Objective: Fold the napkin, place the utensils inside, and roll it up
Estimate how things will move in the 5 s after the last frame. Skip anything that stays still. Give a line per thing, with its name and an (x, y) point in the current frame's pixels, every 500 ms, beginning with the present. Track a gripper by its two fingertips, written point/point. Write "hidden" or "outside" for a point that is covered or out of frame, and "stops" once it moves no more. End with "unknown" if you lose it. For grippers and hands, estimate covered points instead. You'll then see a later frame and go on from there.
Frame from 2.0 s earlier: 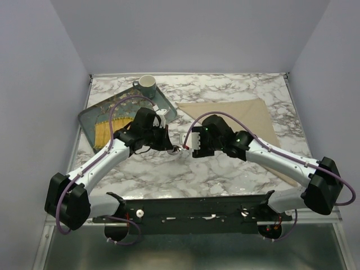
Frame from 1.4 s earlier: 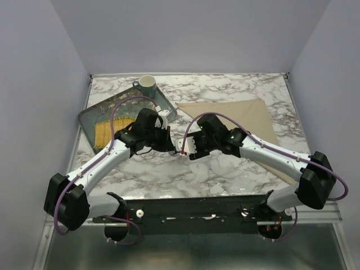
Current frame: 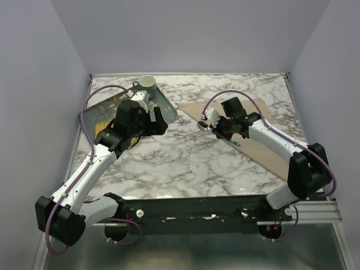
spoon with green handle: (219, 134) (225, 134) (231, 134) (231, 136) stops
robot's left gripper: (150, 126)/(167, 126) (155, 127)/(172, 127) (158, 128)/(174, 128) (158, 128)/(174, 128) (159, 128)/(175, 128) (164, 125)/(179, 123) (182, 110)/(187, 109) (179, 105)/(184, 105) (174, 103)/(180, 103) (175, 104)/(181, 104) (183, 103)/(183, 103)
robot's right gripper: (217, 136)/(217, 136) (228, 132)/(228, 132) (230, 136)/(230, 136) (230, 138)/(230, 138) (230, 139)/(231, 138) (226, 137)/(237, 128) (235, 122)/(253, 121) (233, 126)/(250, 126) (232, 127)/(250, 127) (232, 127)/(250, 127) (234, 130)/(251, 133)

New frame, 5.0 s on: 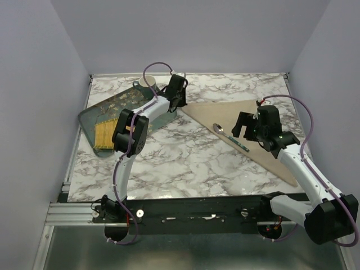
beige cloth napkin: (247, 129) (251, 130) (253, 132) (254, 133) stops
robot's left gripper: (183, 103)/(183, 103) (220, 109)/(220, 109) (236, 118)/(236, 118) (239, 126)/(239, 126) (241, 129)/(241, 129) (243, 136)/(243, 136) (244, 141)/(244, 141) (244, 143)/(244, 143) (246, 144)/(246, 144) (244, 144)/(249, 146) (222, 125)/(234, 128)
robot's right gripper: (234, 130)/(251, 133) (244, 133)/(261, 141) (251, 135)/(268, 144) (253, 137)/(270, 147) (253, 138)/(271, 147) (253, 138)/(271, 148) (253, 138)/(270, 148) (253, 138)/(271, 148) (253, 138)/(271, 148) (253, 138)/(270, 148) (273, 141)/(286, 155)

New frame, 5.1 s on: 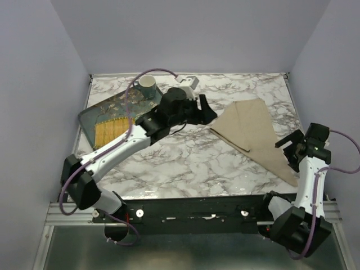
beige cloth napkin: (255, 134) (255, 134) (255, 134) (255, 134) (255, 134) (254, 133) (250, 129) (246, 127) (244, 125) stops
robot's left gripper: (206, 115)/(218, 116) (192, 121)/(204, 123) (192, 119)/(203, 121) (191, 119)/(205, 120) (189, 117)/(203, 118) (190, 115)/(204, 116) (191, 123)/(205, 123) (191, 124)/(205, 124) (189, 123)/(203, 123) stops
robot's right gripper: (277, 147)/(289, 163) (291, 170)/(291, 185) (295, 176)/(294, 189) (295, 178)/(294, 187) (295, 177)/(294, 181) (293, 173)/(293, 173) (276, 139)/(276, 140) (247, 116)/(248, 116) (231, 111)/(232, 111) (222, 116)/(223, 117) (217, 121)/(219, 122)

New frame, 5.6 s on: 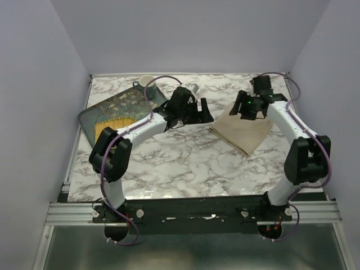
robot's left gripper: (199, 121)/(213, 120) (206, 126)/(220, 127) (206, 125)/(216, 126) (204, 125)/(213, 126) (193, 118)/(207, 116) (168, 127)/(182, 122) (168, 126)/(181, 121) (168, 126)/(181, 121) (168, 126)/(180, 121) (168, 126)/(180, 121) (174, 131)/(186, 125)
robot's right gripper: (230, 114)/(240, 118) (265, 125)/(271, 130) (264, 124)/(267, 126) (250, 118)/(259, 122) (230, 132)/(242, 129) (229, 148)/(238, 140) (231, 149)/(238, 142) (233, 148)/(239, 141) (235, 146)/(240, 140) (235, 146)/(238, 141) (235, 144)/(235, 144)

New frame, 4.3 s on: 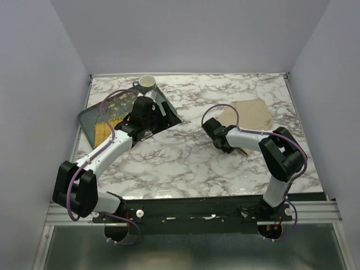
beige cloth napkin: (244, 124) (244, 124) (241, 126) (233, 131) (229, 135) stops
robot's left gripper: (168, 126)/(180, 121) (171, 127)/(183, 122) (180, 136)/(192, 129) (181, 137)/(193, 129) (186, 143)/(197, 135) (190, 143)/(201, 137) (195, 132)/(202, 128) (198, 129)/(200, 128) (195, 130)/(200, 128) (169, 118)/(180, 112) (153, 130)/(163, 123)
robot's right gripper: (235, 146)/(239, 140) (236, 144)/(236, 144) (231, 143)/(231, 143) (219, 147)/(219, 147) (210, 151)/(210, 151) (208, 149)/(213, 148) (225, 141)/(234, 142) (237, 145)/(243, 147) (231, 141)/(239, 141) (197, 146)/(208, 141) (202, 150)/(209, 146)

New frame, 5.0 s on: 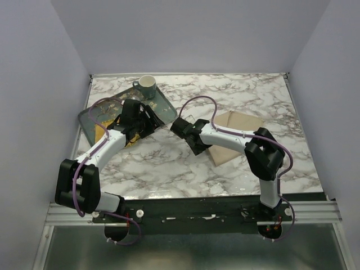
robot's left gripper: (154, 130)/(163, 123) (155, 129)/(165, 122) (156, 130)/(166, 123) (159, 134)/(169, 126) (173, 140)/(183, 134) (187, 143)/(198, 136) (193, 139)/(203, 130) (196, 136)/(202, 131) (199, 133)/(199, 133) (198, 135)/(198, 135) (198, 137)/(198, 137)
robot's right gripper: (202, 151)/(209, 146) (203, 150)/(210, 145) (207, 147)/(211, 144) (208, 146)/(208, 146) (206, 146)/(206, 146) (204, 145)/(204, 145) (204, 145)/(204, 145) (204, 145)/(204, 145) (205, 145)/(205, 145) (203, 145)/(210, 142) (200, 149)/(209, 145)

